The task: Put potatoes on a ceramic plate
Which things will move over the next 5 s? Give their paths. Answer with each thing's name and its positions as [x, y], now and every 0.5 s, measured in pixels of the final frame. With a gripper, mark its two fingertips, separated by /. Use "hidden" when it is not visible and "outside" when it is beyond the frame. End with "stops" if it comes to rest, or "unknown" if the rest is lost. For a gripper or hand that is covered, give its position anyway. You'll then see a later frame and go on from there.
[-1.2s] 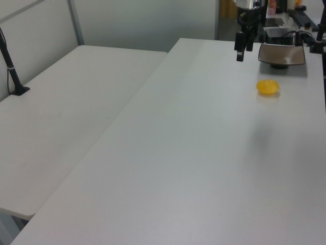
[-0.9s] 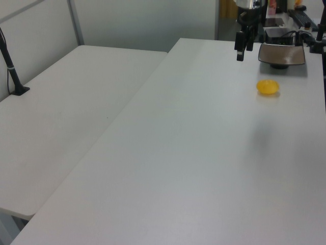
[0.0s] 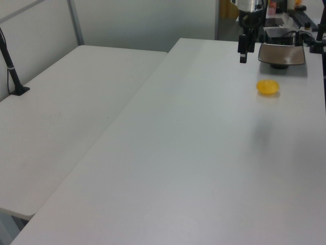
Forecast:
yellow potato: [268, 87] [268, 87] [268, 87] [268, 87] [268, 87] [268, 87] [267, 86] [265, 75] [266, 60] [270, 49] [283, 49]
gripper: [251, 53]/[243, 63] [253, 52]/[245, 63] [267, 54]/[262, 65] [269, 66]/[264, 77] [270, 74]/[266, 85] [271, 78]/[269, 90] [270, 83]/[268, 92] [267, 74]/[264, 83] [268, 54]/[263, 62] [275, 46]/[269, 55] [277, 45]/[268, 56]

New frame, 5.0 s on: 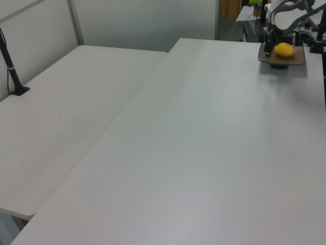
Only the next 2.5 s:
yellow potato: [284, 50] [286, 56] stops
gripper: [277, 45]/[268, 56] [275, 44]/[266, 55] [270, 50]/[262, 57] [264, 48]/[256, 54] [252, 49]/[245, 56] [247, 51]/[240, 61]

